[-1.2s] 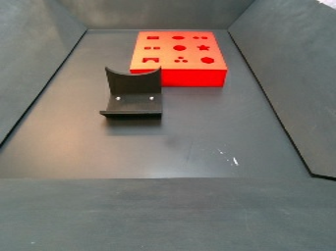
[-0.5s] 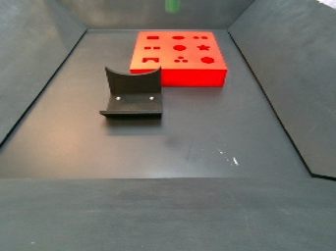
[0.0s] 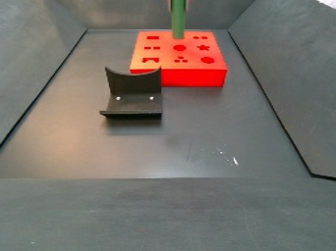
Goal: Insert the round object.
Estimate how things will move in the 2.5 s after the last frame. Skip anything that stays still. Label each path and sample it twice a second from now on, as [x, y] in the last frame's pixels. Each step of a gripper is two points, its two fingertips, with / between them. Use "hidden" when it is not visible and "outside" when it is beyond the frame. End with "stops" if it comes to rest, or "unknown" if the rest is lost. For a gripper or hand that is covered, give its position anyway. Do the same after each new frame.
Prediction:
green cylinder peg: [178, 18] [181, 23] [182, 26] [181, 29] [181, 34] [184, 43]
robot gripper: [170, 12]/[187, 12] [173, 19]/[190, 19] [173, 22]/[190, 22] [172, 25]/[188, 25] [173, 31]/[189, 31] [176, 40]/[191, 40]

